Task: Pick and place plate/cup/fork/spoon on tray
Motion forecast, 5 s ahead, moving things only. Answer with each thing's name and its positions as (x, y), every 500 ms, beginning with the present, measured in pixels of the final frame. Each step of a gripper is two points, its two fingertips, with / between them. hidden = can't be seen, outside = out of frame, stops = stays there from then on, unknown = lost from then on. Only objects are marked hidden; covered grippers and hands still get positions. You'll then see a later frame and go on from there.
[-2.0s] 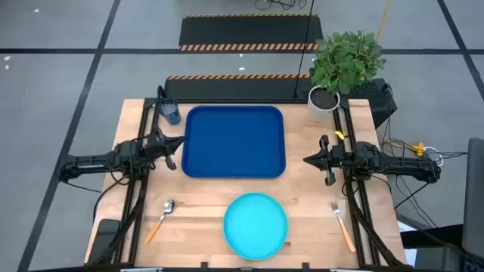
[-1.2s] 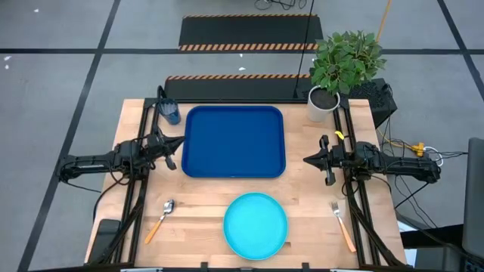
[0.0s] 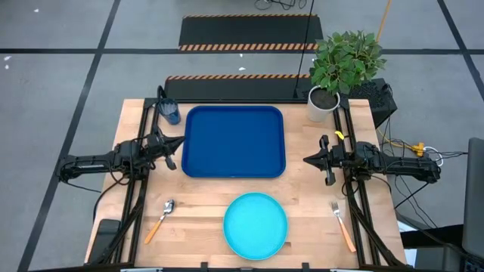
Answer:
robot's left gripper: (186, 138)/(186, 138) (186, 138)/(186, 138) (186, 138)/(186, 138) (187, 139)/(187, 140) (185, 138)/(185, 138) (169, 119)/(169, 120) (164, 116)/(165, 118) (161, 115)/(168, 123) (164, 110)/(172, 116) stops
robot's right gripper: (304, 160)/(304, 160) (304, 160)/(304, 160) (304, 160)/(304, 160) (304, 160)/(304, 160) (306, 157)/(306, 157) (311, 140)/(311, 138) (310, 143)/(311, 136) stops

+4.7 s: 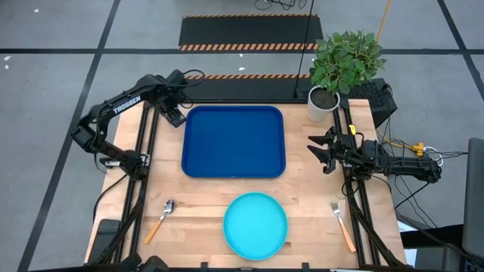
translucent blue cup: hidden hidden hidden (169, 112) (168, 111) (166, 111) (170, 110) (180, 110) (185, 110) (191, 109) (194, 109)
robot's left gripper: (168, 110)/(174, 118) (167, 110)/(173, 117) (169, 112)/(174, 119) (169, 114)/(174, 121) (170, 118)/(171, 119) (168, 120)/(168, 120) (176, 114)/(176, 115) (186, 118)/(186, 119) (189, 122)/(189, 122) (197, 113)/(197, 114) (199, 120)/(199, 120)

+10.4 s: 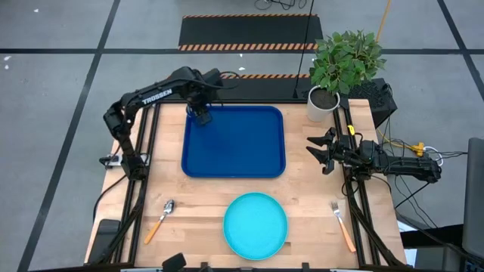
translucent blue cup: (197, 114) (197, 114) (197, 114) (197, 114) (197, 114) (197, 114) (197, 114) (197, 114) (198, 115) (200, 117) (202, 127)
dark blue tray: (234, 141) (234, 141) (234, 141) (234, 141) (234, 141) (234, 141) (234, 141) (234, 141) (235, 143) (237, 145) (241, 155)
robot's left gripper: (197, 107)/(200, 113) (213, 128)/(215, 134) (234, 150)/(235, 156) (232, 152)/(233, 159) (232, 155)/(232, 155) (224, 160)/(224, 160) (224, 159)/(224, 159) (224, 156)/(224, 156) (225, 160)/(225, 160) (227, 164)/(227, 164) (230, 174)/(230, 174)

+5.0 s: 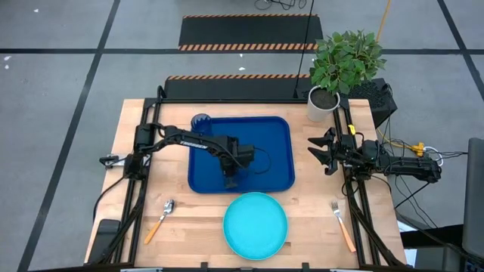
robot's left gripper: (230, 174)/(230, 174) (233, 180)/(233, 180) (232, 183)/(232, 183) (230, 182)/(230, 182) (232, 172)/(232, 172) (231, 172)/(231, 173) (229, 182)/(230, 189) (233, 193)/(235, 200) (235, 199)/(239, 206) (245, 203)/(248, 210) (234, 196)/(239, 202)

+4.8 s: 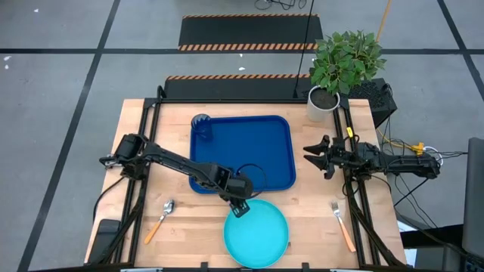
turquoise plate: (256, 233) (256, 233) (256, 233) (256, 233) (256, 234) (256, 234) (253, 233) (252, 229) (251, 212) (247, 196) (243, 185)
robot's left gripper: (237, 197)/(240, 203) (234, 202)/(238, 208) (231, 204)/(235, 210) (230, 206)/(234, 212) (233, 211)/(233, 212) (235, 211)/(235, 211) (235, 207)/(235, 207) (235, 201)/(235, 201) (233, 185)/(233, 185) (232, 171)/(232, 171) (228, 159)/(228, 159)

